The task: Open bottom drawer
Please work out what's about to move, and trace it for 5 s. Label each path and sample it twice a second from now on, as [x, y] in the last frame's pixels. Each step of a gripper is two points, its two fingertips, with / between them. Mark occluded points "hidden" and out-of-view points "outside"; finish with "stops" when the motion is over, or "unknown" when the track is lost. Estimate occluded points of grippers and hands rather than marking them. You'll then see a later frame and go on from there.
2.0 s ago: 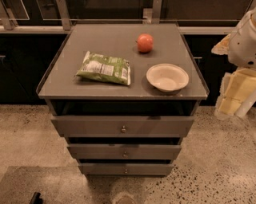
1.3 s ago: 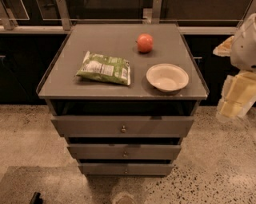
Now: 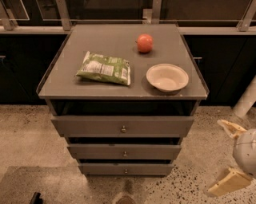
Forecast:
robot gripper with yellow fingers: [218, 122]/[206, 193] [217, 132]/[204, 196] [215, 161]/[198, 202] [194, 181]/[175, 202] [177, 180]/[154, 202] [165, 172]/[142, 202] [165, 171]/[140, 202] [166, 170]/[138, 195] [160, 175]/[139, 191] [152, 181]/[141, 189] [146, 182]/[144, 184]

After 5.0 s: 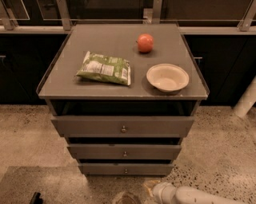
robot gripper with yellow fingers: [146, 182]/[144, 184] [148, 185]/[146, 187] [147, 186]/[145, 188] [148, 185]/[146, 187] [152, 179]/[150, 181] [156, 174]/[155, 175] [162, 169]/[161, 171] [161, 167]/[160, 168] [158, 161]/[157, 162] [155, 159]/[154, 161] [154, 159]/[152, 161]

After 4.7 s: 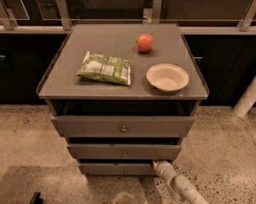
gray wooden drawer with knob: [126, 167] [126, 167] [126, 168] [125, 168] [125, 169] [125, 171] [125, 173] [125, 175] [125, 177] [125, 179] [125, 180]
robot gripper with yellow fingers: [154, 159]/[153, 161] [153, 159]/[152, 161] [153, 160]/[151, 161] [152, 160]/[151, 162] [153, 161]/[151, 163] [153, 162]/[151, 164] [154, 165]/[152, 167] [153, 168]/[152, 170] [152, 172]/[151, 174] [152, 177]/[151, 179] [156, 177]/[155, 179]

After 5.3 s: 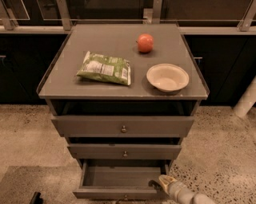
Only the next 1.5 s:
robot gripper with yellow fingers: [161, 175]/[159, 177] [165, 174]/[163, 176] [173, 173]/[158, 182] [182, 171]/[152, 188]

